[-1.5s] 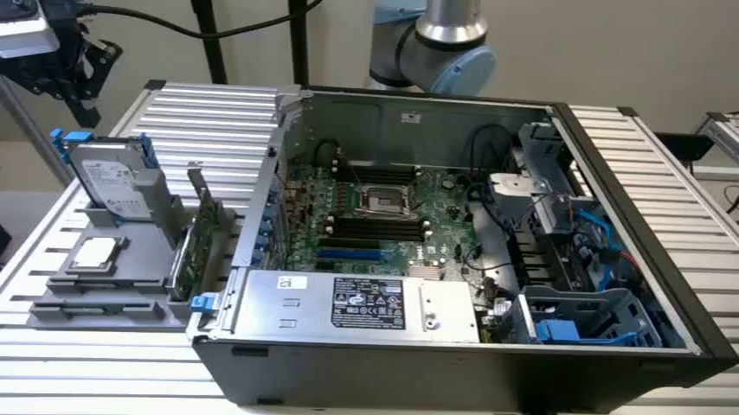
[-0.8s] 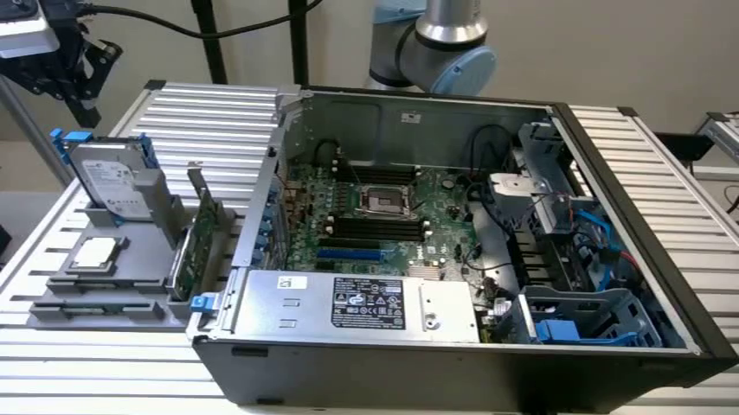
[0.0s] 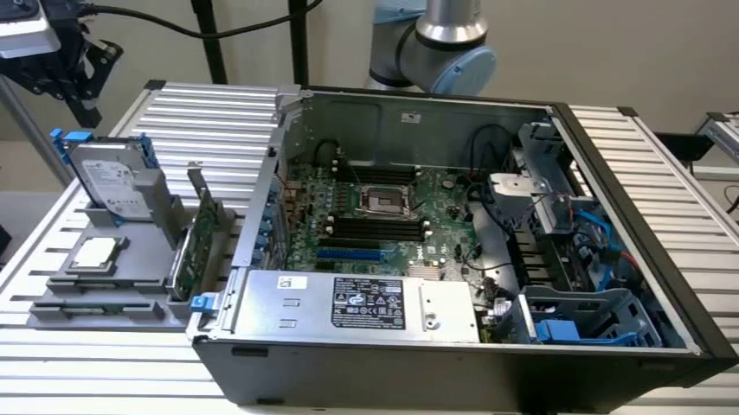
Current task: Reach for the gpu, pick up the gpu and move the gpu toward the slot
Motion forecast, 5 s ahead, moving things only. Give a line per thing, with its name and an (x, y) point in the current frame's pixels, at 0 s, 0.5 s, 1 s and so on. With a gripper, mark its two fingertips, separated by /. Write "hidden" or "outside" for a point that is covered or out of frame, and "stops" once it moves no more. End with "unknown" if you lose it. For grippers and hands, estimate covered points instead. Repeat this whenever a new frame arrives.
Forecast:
black two-finger gripper: (84, 124)/(94, 123) (103, 133)/(112, 132) (121, 142)/(131, 141) (137, 150)/(147, 149) (143, 155)/(152, 154) (149, 160)/(158, 159) (155, 165)/(163, 164) (159, 169)/(167, 168) (159, 169)/(167, 168) (152, 170)/(175, 169) (146, 173)/(183, 173)

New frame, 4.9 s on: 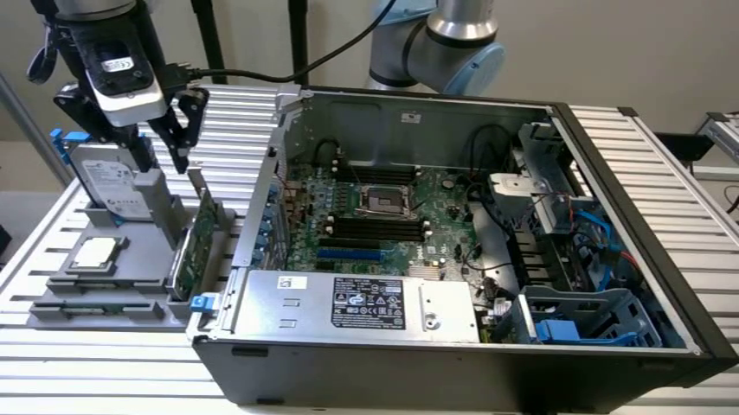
black two-finger gripper: (146, 171)/(182, 171) (146, 180)/(183, 180) (147, 190)/(184, 190) (148, 200)/(184, 200) (149, 207)/(186, 207) (153, 214)/(190, 214) (157, 221)/(193, 221) (160, 227)/(196, 227) (164, 232)/(198, 232) (167, 238)/(201, 238) (171, 242)/(204, 242)

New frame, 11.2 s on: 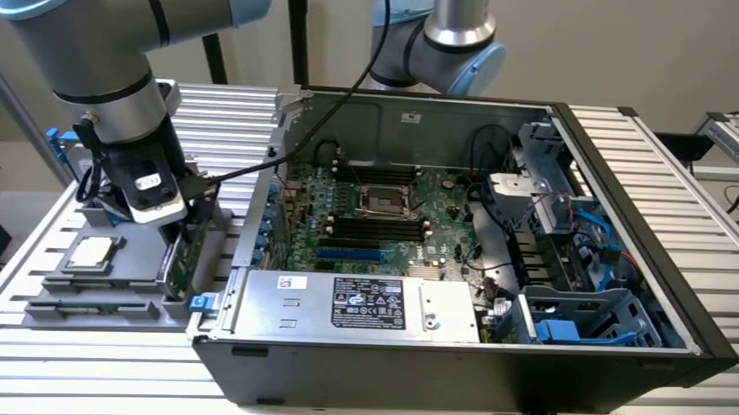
green graphics card: (187, 242) (181, 232) (176, 222) (172, 212) (176, 199) (180, 186) (184, 173) (198, 164) (217, 157) (237, 151) (258, 145)
black two-finger gripper: (176, 243)/(192, 243) (170, 230)/(186, 230) (165, 218)/(181, 218) (161, 205)/(178, 204) (165, 190)/(182, 189) (169, 175)/(186, 174) (173, 160)/(190, 159) (187, 149)/(205, 148) (207, 140)/(226, 140) (228, 132)/(248, 131) (250, 125)/(270, 125)

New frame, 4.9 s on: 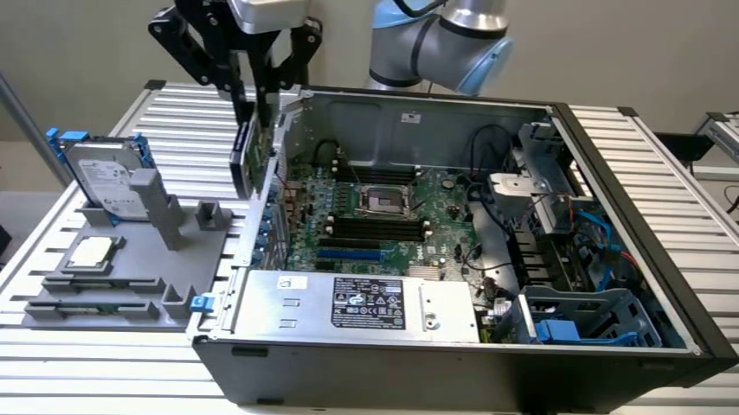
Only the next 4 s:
green graphics card: (253, 145) (277, 145) (300, 145) (324, 145) (348, 147) (370, 150) (391, 154) (402, 157) (408, 159)
black two-finger gripper: (245, 124)/(266, 124) (269, 126)/(289, 126) (292, 128)/(312, 128) (316, 129)/(336, 130) (339, 132)/(359, 133) (362, 135)/(382, 136) (382, 138)/(403, 139) (393, 140)/(412, 141) (400, 141)/(418, 142)

